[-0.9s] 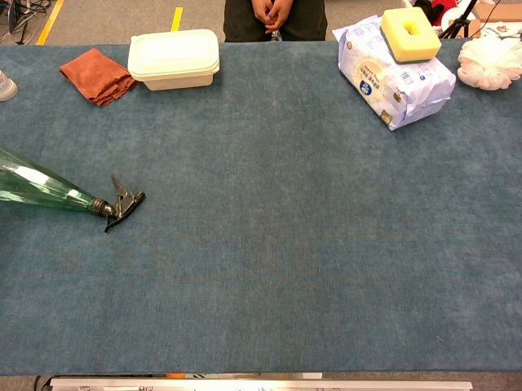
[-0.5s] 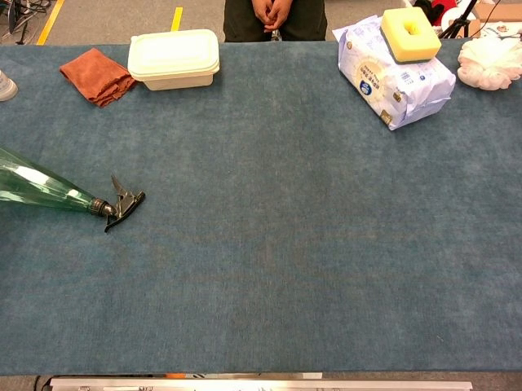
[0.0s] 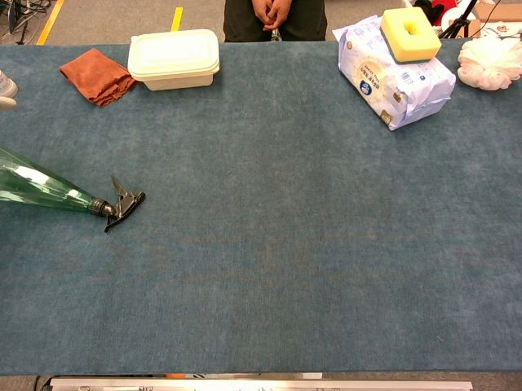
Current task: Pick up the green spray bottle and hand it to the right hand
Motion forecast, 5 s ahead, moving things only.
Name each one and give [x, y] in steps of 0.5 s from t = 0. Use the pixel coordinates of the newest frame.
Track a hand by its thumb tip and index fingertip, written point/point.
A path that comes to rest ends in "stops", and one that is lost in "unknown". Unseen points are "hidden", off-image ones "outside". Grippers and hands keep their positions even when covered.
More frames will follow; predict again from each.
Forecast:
green spray bottle: [47, 187] [47, 187] [47, 187] [49, 187] [61, 178] [88, 146] [123, 118] [141, 112] [155, 110] [162, 112] [166, 114]
left robot hand: [0, 179]/[16, 103] [0, 194]/[32, 120] [0, 201]/[37, 130] [2, 205]/[40, 147] [20, 199]/[51, 153] [57, 185]/[82, 128] [94, 177]/[116, 113] [120, 174]/[143, 119] [140, 174]/[163, 125] [148, 179]/[171, 131] [153, 180]/[177, 135]
right robot hand: outside outside outside outside outside outside [393, 128]/[388, 31] [297, 106]/[300, 25] [218, 81]/[232, 13] [176, 61]/[201, 0] [155, 45]/[181, 0]

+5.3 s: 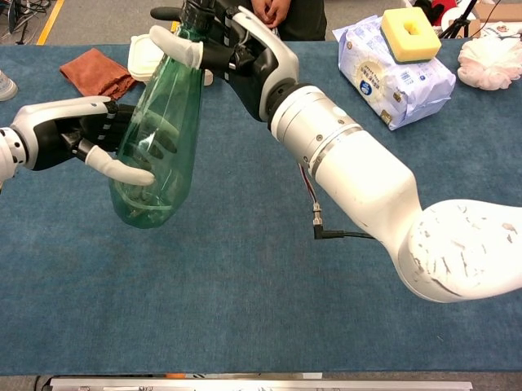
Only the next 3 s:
green spray bottle: [166, 114] [168, 113] [168, 113] [170, 110] [187, 105] [231, 92] [269, 78]
left robot hand: [154, 178]/[179, 135] [157, 178]/[181, 134] [157, 178]/[182, 135] [156, 174]/[182, 129] [152, 174]/[182, 111] [138, 174]/[174, 96] [127, 169]/[164, 85]
right robot hand: [151, 30]/[174, 0] [161, 20]/[170, 0] [167, 13]/[173, 0] [174, 11]/[179, 0] [193, 4]/[193, 0] [228, 0]/[218, 0] [249, 0]/[238, 0]

